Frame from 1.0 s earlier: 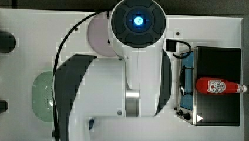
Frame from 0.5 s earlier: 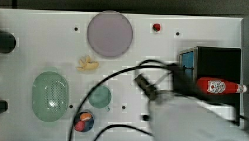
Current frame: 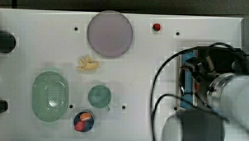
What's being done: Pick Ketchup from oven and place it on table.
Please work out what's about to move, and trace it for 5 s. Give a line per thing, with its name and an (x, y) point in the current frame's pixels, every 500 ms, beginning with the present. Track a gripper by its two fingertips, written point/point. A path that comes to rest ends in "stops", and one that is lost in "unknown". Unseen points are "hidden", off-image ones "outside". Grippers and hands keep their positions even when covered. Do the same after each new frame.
red ketchup bottle: (220, 86) (220, 86) (220, 86) (219, 86) (208, 75) hidden hidden hidden hidden (132, 76) hidden
gripper: (202, 94)/(190, 69) (232, 100)/(228, 76) (226, 98)/(227, 78) (220, 96)/(220, 83) (216, 89)/(215, 74) (160, 48)/(151, 32) (114, 71)/(104, 62) (143, 85)/(137, 75) (142, 88)/(133, 77) (138, 76)/(128, 60) (152, 70)/(138, 47)

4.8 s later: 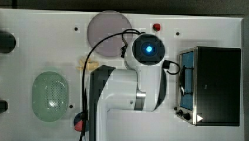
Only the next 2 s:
gripper: (143, 71)/(130, 52) (157, 81)/(142, 54) (143, 82)/(129, 61) (146, 79)/(130, 56) (153, 82)/(138, 57)

